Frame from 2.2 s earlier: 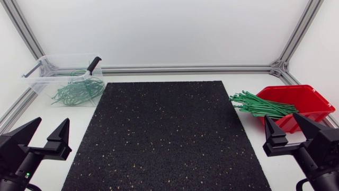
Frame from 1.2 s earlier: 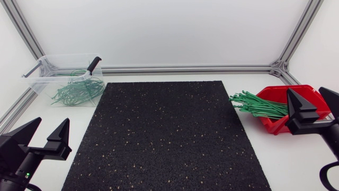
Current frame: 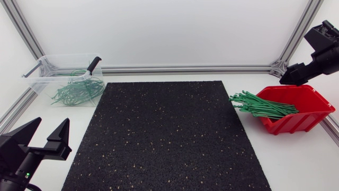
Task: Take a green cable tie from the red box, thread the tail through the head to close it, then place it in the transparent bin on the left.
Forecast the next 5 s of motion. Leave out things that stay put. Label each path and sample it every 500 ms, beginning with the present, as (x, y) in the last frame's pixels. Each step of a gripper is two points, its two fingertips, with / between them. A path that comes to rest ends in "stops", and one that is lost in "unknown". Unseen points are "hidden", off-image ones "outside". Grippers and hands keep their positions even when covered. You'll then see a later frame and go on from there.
green cable tie: (274, 115) (274, 115) (274, 115) (274, 115) (274, 115) (274, 115) (274, 115) (276, 116) (277, 114) (281, 102) (281, 92)
robot's right gripper: (277, 83)/(300, 74) (278, 107)/(287, 89) (268, 129)/(267, 108) (262, 128)/(259, 111) (257, 125)/(255, 114) (256, 122)/(254, 115) (257, 124)/(255, 118) (258, 122)/(258, 119) (259, 124)/(258, 123) (263, 98)/(263, 98) (267, 68)/(267, 68)

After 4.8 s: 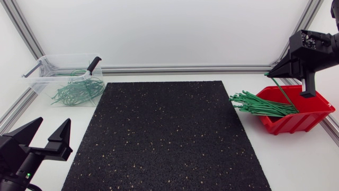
green cable tie: (284, 94) (275, 91) (252, 116) (228, 131) (208, 143) (200, 154) (197, 163) (195, 183) stops
robot's right gripper: (266, 77)/(266, 77) (260, 62)/(260, 62) (233, 73)/(233, 73) (212, 85)/(212, 85) (175, 117)/(175, 117) (159, 144)/(159, 144) (152, 161)/(153, 160) (152, 174)/(156, 152) (158, 179)/(161, 162) (152, 181)/(155, 168) (153, 182)/(155, 171)

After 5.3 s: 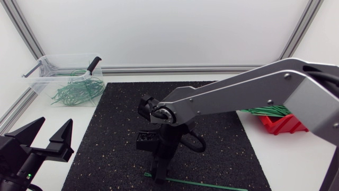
green cable tie: (195, 183) (197, 181) (199, 180) (202, 164) (203, 140) (196, 123) (188, 110) (179, 107) (172, 108) (167, 113) (162, 115)
robot's left gripper: (46, 118)/(75, 121) (46, 118)/(75, 121) (46, 118)/(75, 121) (47, 119)/(76, 121) (64, 112)/(89, 116) (88, 90)/(103, 91) (116, 80)/(124, 86) (128, 73)/(130, 79) (130, 67)/(130, 70) (137, 73)/(137, 77) (142, 74)/(142, 75)
robot's right gripper: (153, 182)/(154, 172) (151, 184)/(152, 177) (156, 181)/(157, 180) (161, 171)/(161, 171) (163, 126)/(163, 126) (165, 90)/(165, 90) (156, 81)/(156, 81) (153, 75)/(153, 75) (143, 77)/(143, 77) stops

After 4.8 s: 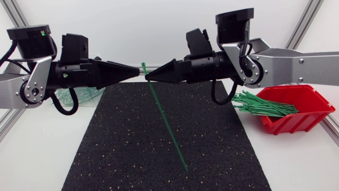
green cable tie: (164, 117) (161, 114) (159, 119) (159, 121) (158, 121) (154, 114) (154, 116) (155, 119) (155, 124) (150, 123) (151, 122)
robot's left gripper: (140, 72)/(140, 74) (143, 74)/(142, 74) (143, 75)/(142, 74) (143, 76)/(142, 75) (144, 76)/(144, 76) (143, 77)/(143, 77) (141, 78)/(141, 78) (142, 78)/(142, 78) (142, 78)/(142, 78) (142, 78)/(142, 78) (140, 77)/(139, 76)
robot's right gripper: (143, 77)/(143, 77) (140, 73)/(140, 73) (138, 78)/(138, 78) (139, 80)/(139, 80) (138, 81)/(138, 81) (138, 85)/(140, 85) (141, 89)/(145, 88) (138, 90)/(140, 90) (138, 91)/(138, 91) (135, 89)/(135, 89) (138, 85)/(138, 85)

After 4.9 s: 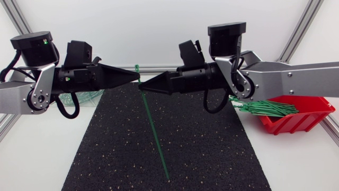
green cable tie: (151, 123) (150, 118) (150, 117) (150, 116) (150, 115) (150, 115) (148, 115) (144, 105) (137, 113) (133, 122) (142, 119)
robot's left gripper: (141, 77)/(140, 77) (139, 74)/(139, 73) (142, 71)/(142, 69) (142, 69)/(142, 67) (142, 69)/(142, 68) (142, 68)/(142, 68) (142, 68)/(142, 68) (142, 67)/(142, 67) (131, 65)/(131, 65) (136, 82)/(136, 82) (152, 80)/(152, 80)
robot's right gripper: (137, 87)/(137, 87) (138, 82)/(138, 82) (138, 79)/(138, 79) (139, 79)/(139, 79) (139, 79)/(139, 79) (138, 79)/(138, 79) (137, 80)/(137, 80) (139, 83)/(141, 83) (154, 94)/(163, 88) (173, 107)/(182, 90) (185, 122)/(190, 97)

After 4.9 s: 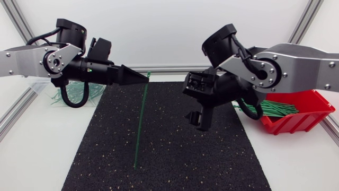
robot's left gripper: (150, 82)/(150, 82) (158, 80)/(158, 80) (159, 84)/(159, 84) (159, 85)/(159, 85) (156, 84)/(156, 84) stops
robot's right gripper: (184, 120)/(190, 95) (181, 119)/(182, 92) (167, 132)/(158, 109) (157, 145)/(143, 128) (147, 148)/(137, 140) (141, 151)/(133, 145) (140, 153)/(132, 149) (139, 154)/(133, 151) (139, 154)/(134, 152) (137, 154)/(133, 153) (134, 152)/(132, 151)

